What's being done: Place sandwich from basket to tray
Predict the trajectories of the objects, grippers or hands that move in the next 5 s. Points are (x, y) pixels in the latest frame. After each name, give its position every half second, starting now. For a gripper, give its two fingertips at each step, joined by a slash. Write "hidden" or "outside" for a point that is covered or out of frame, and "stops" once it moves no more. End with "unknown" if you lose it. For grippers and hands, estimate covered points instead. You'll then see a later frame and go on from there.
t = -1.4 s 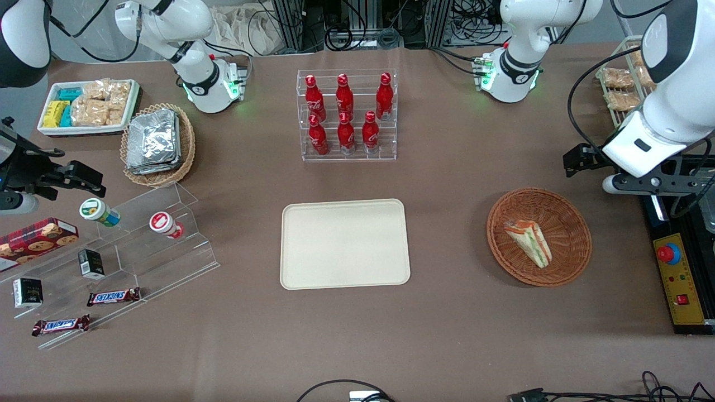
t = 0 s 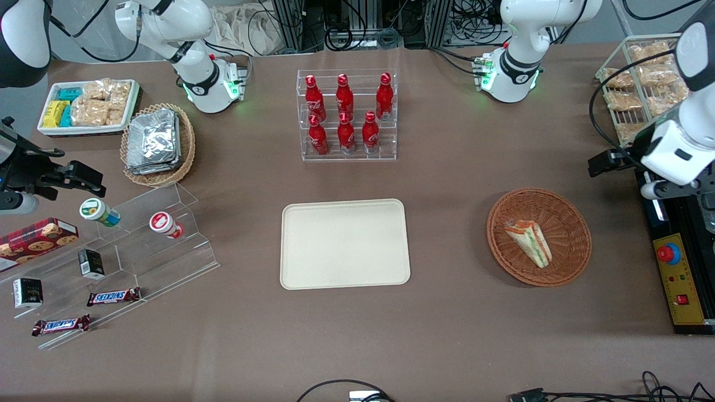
triangular sandwich: (530, 241) (530, 241) (530, 241) (530, 241) (530, 241) (521, 238) (509, 234) (498, 231) (459, 231) (415, 232) (402, 235)
gripper: (591, 173)/(633, 167) (565, 205)/(593, 187) (540, 233)/(563, 215) (527, 244)/(548, 225) (518, 248)/(538, 229) (518, 244)/(527, 235) (533, 238)/(542, 233) (497, 226)/(504, 225) (429, 223)/(436, 223) (400, 227)/(407, 228) (392, 230)/(397, 230)

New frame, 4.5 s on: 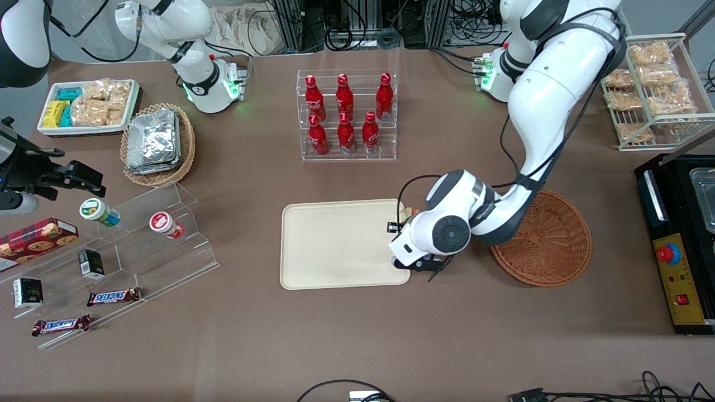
triangular sandwich: (413, 232) (401, 235) (395, 239) stops
gripper: (400, 228)/(406, 228) (392, 230)/(397, 230) (387, 235)/(405, 236) (404, 246)/(436, 246) (484, 217)/(524, 215) (557, 175)/(603, 179) (556, 169)/(600, 173) (553, 169)/(597, 173) (565, 168)/(610, 172) (557, 167)/(601, 172) (558, 167)/(602, 172)

